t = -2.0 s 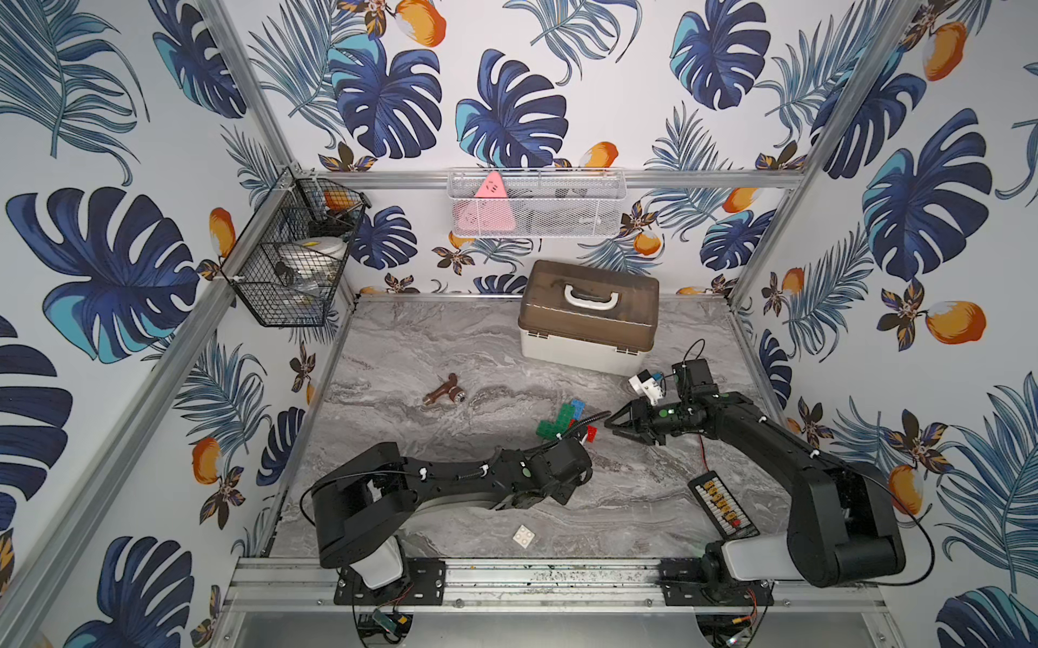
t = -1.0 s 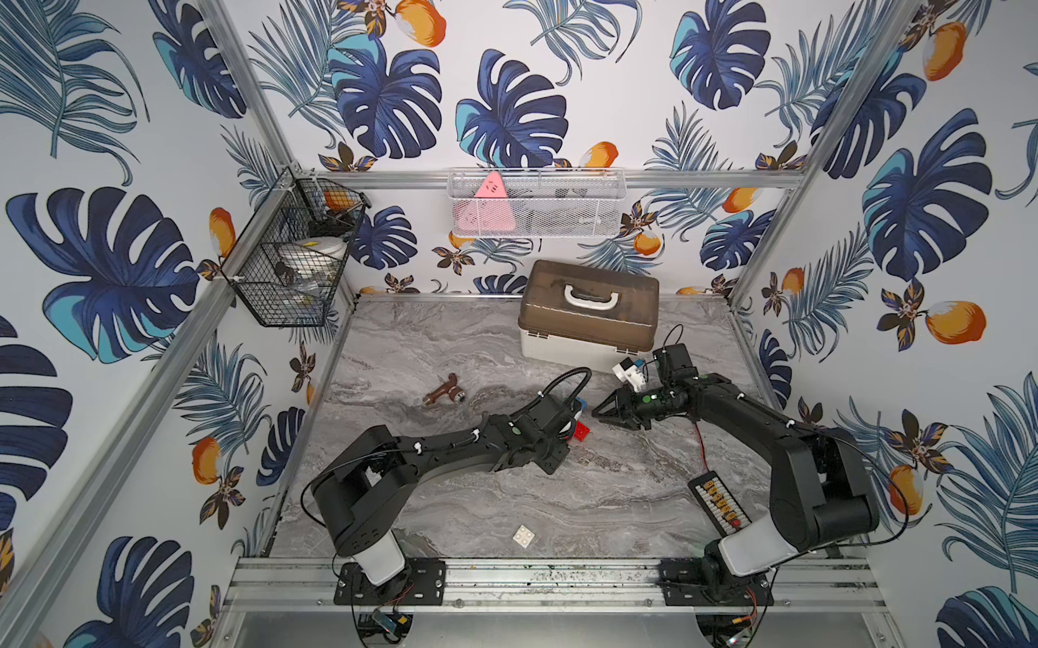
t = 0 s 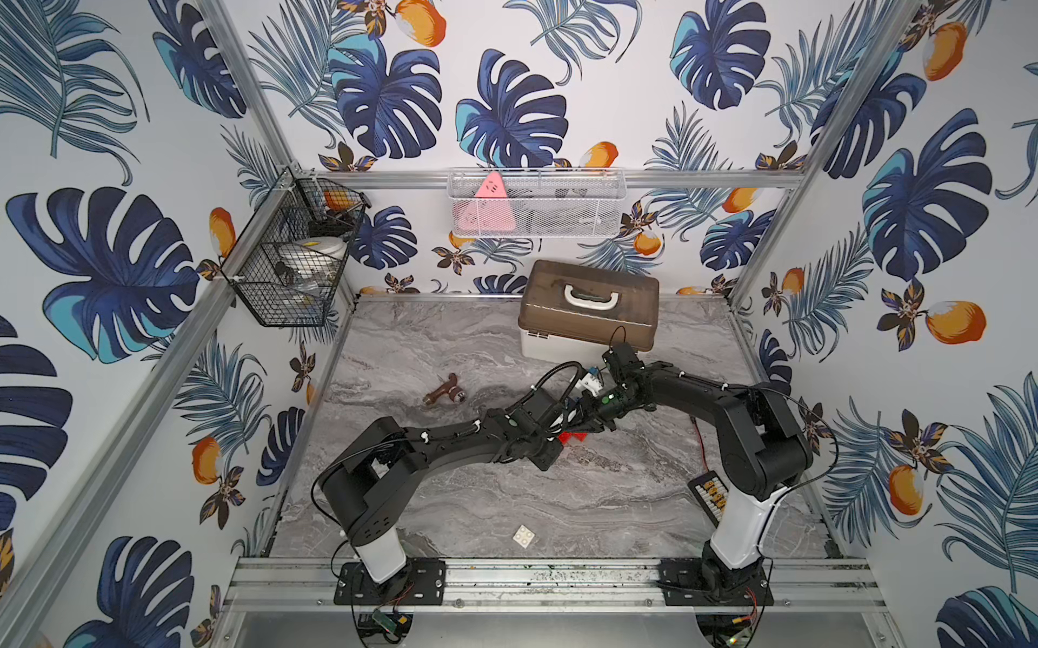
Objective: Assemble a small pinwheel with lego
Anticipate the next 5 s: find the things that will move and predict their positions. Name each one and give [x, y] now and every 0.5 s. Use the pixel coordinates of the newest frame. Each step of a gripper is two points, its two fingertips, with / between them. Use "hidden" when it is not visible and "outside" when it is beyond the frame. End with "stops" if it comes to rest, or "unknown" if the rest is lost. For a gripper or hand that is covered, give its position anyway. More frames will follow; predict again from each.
robot's left gripper: [547, 444]/[556, 452] [547, 442]/[556, 449] [546, 444]/[555, 451] [546, 441]/[555, 449] [548, 441]/[557, 449] [547, 430]/[562, 441] [513, 405]/[549, 415] [453, 431]/[488, 415] [512, 438]/[529, 426] [526, 435]/[534, 430] [538, 412]/[548, 407]
robot's right gripper: [562, 427]/[565, 429] [560, 428]/[563, 430] [559, 431]/[562, 433] [560, 429]/[563, 431] [562, 429]/[564, 431] [560, 425]/[563, 427] [556, 409]/[561, 412] [541, 391]/[550, 376] [542, 458]/[548, 416] [546, 498]/[549, 450] [548, 562]/[533, 510]

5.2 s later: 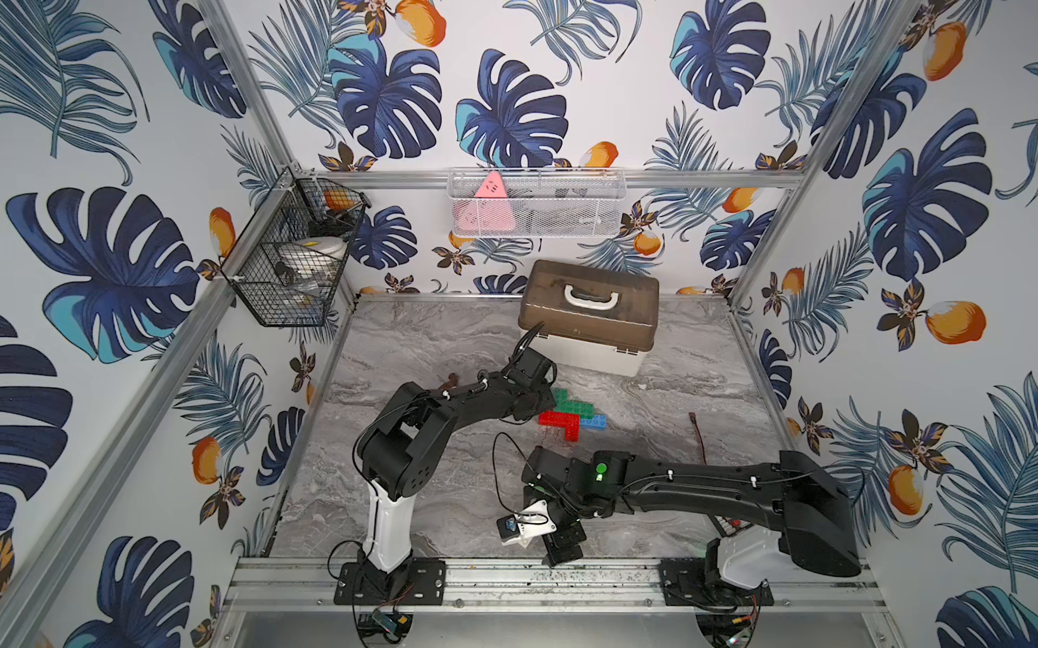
robot's left gripper: [535, 405]/[551, 398] [497, 402]/[518, 389] [486, 415]/[506, 402] [481, 415]/[500, 403] [483, 412]/[501, 398] [507, 421]/[524, 408] [509, 427]/[526, 414] [510, 431]/[526, 418] [507, 425]/[523, 412] stops
robot's right gripper: [544, 561]/[527, 513] [535, 560]/[517, 523] [529, 554]/[515, 528] [524, 541]/[518, 527] [536, 443]/[537, 428] [558, 409]/[561, 397] [569, 414]/[571, 403] [566, 415]/[568, 403] [567, 418]/[568, 407] stops

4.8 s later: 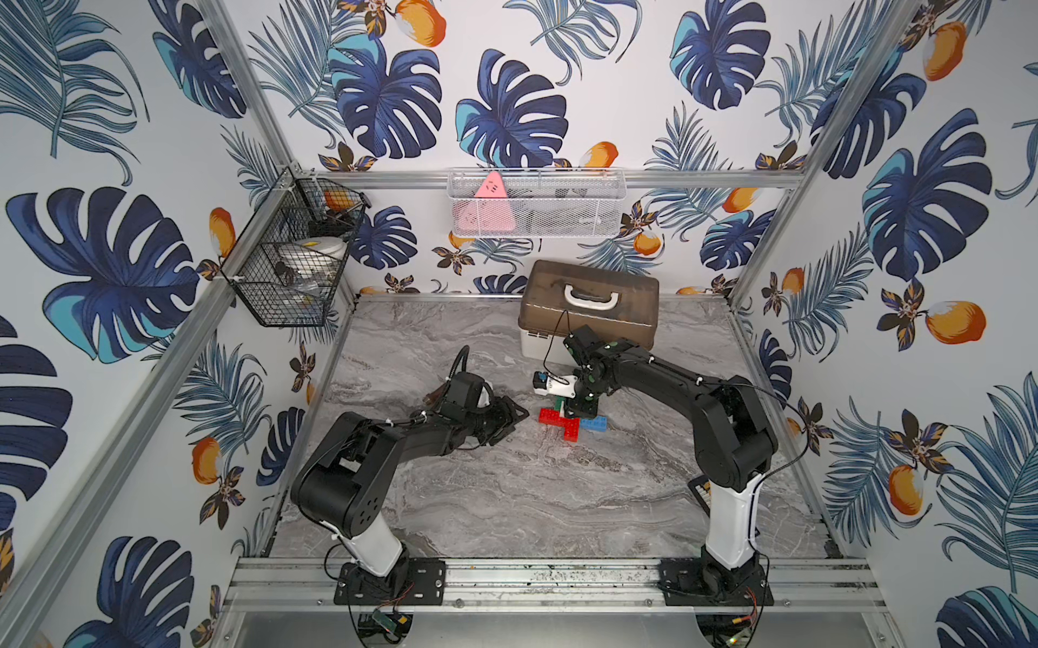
red, green and blue lego assembly: [571, 415] [579, 427] [588, 432] stops
robot's left gripper: [514, 427]/[528, 413] [497, 421]/[514, 406] [478, 439]/[501, 420] [458, 391]/[495, 380] [410, 412]/[451, 413] [413, 389]/[451, 390] stops
robot's right gripper: [569, 421]/[570, 410] [571, 420]/[581, 414] [582, 424]/[599, 424] [574, 396]/[615, 392] [640, 419]/[681, 415] [649, 396]/[686, 399] [644, 387]/[681, 387] [645, 386]/[682, 386] [647, 388]/[684, 389] [645, 387]/[682, 388] [646, 395]/[684, 396]

